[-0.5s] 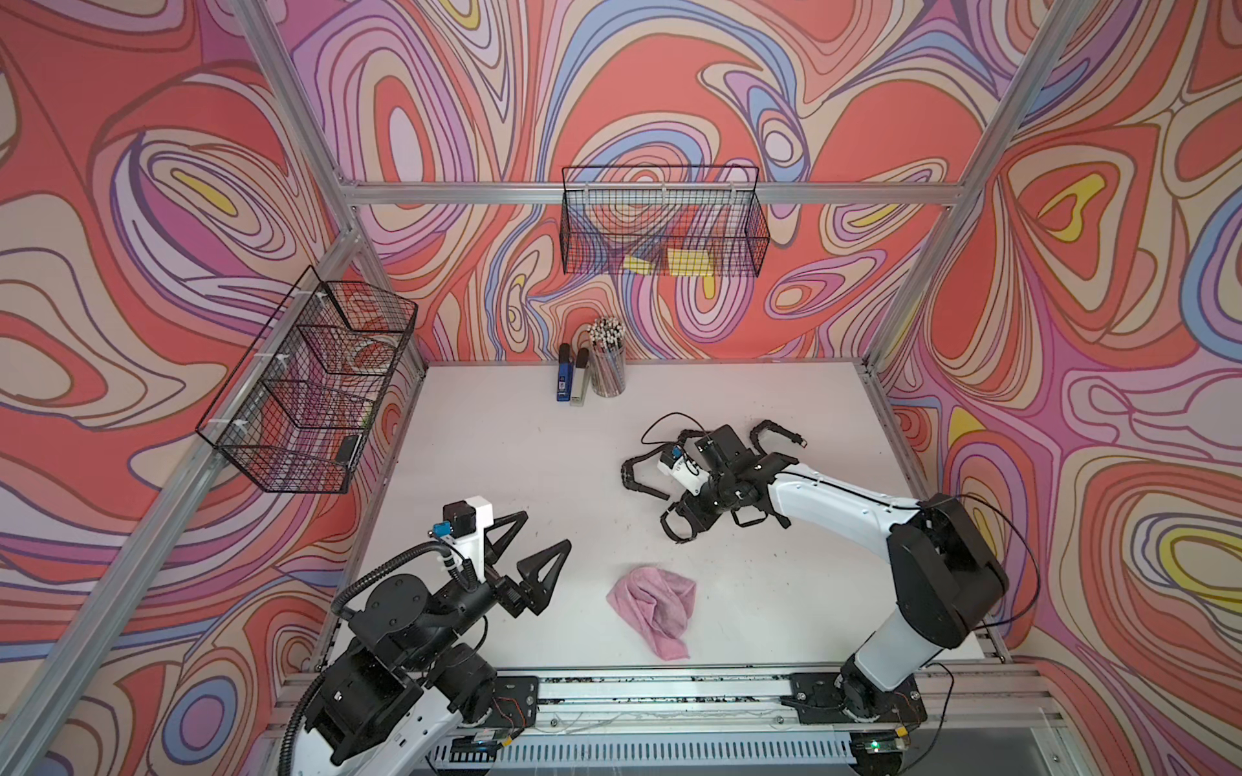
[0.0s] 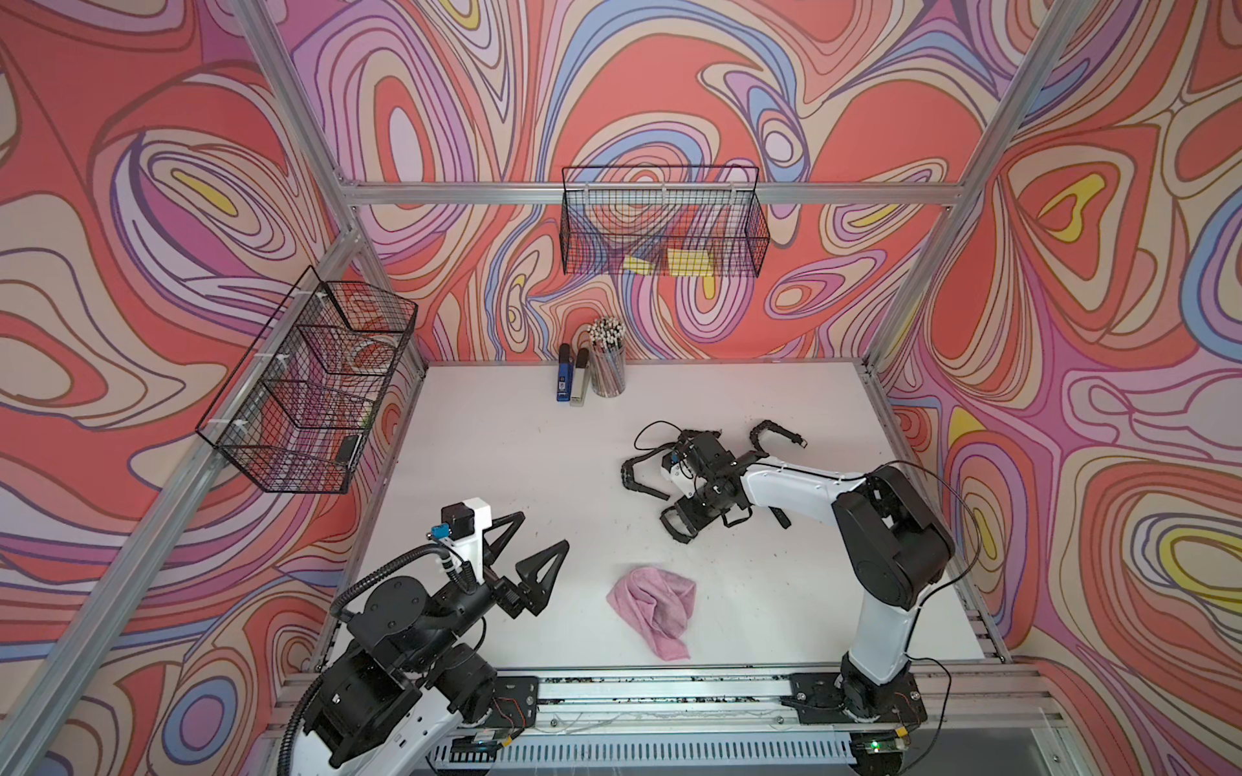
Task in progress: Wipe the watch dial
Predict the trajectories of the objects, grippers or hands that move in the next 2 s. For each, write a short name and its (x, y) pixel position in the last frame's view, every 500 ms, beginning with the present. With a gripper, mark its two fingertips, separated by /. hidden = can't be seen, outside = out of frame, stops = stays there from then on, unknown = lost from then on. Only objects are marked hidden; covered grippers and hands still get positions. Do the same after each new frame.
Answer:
robot's left gripper: (524, 515)/(566, 542) (515, 508)/(564, 530) (507, 480)/(562, 493) (466, 493)/(515, 491) (471, 466)/(518, 463)
robot's right gripper: (684, 520)/(685, 519) (675, 514)/(699, 498) (731, 449)/(777, 436) (784, 463)/(831, 465) (779, 452)/(824, 455)

